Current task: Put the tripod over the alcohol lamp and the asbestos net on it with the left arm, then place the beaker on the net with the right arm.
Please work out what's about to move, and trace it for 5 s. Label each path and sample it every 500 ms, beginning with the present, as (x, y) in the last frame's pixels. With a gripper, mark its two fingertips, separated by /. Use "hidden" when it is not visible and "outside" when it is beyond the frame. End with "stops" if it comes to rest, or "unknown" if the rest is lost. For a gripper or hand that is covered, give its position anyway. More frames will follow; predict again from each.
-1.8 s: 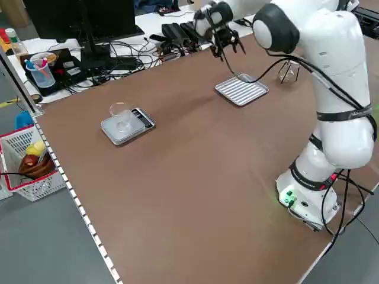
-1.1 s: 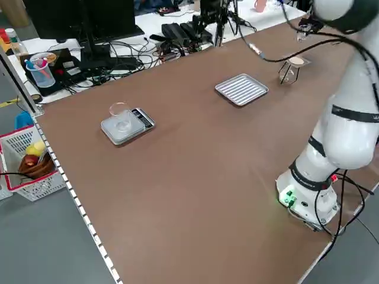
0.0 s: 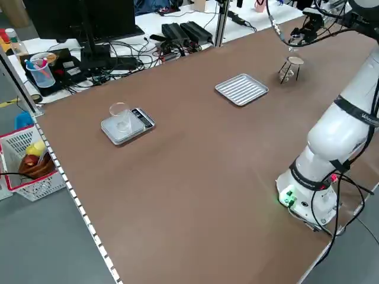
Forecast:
small glass beaker: (295, 43) (296, 46) (297, 49) (297, 51) stops
black robot gripper: (291, 36)/(300, 44) (292, 39)/(301, 47) (292, 43)/(302, 49) (293, 45)/(302, 51) (293, 47)/(302, 53) (293, 49)/(303, 55) (293, 49)/(303, 56) (292, 49)/(303, 56) (291, 50)/(304, 56) (291, 49)/(305, 55) (292, 47)/(305, 52)

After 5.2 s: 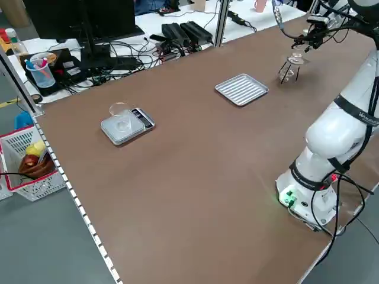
black robot gripper: (292, 47)/(306, 51) (296, 41)/(310, 46) (299, 31)/(313, 35) (299, 20)/(314, 24) (298, 9)/(312, 14) outside outside outside outside outside outside

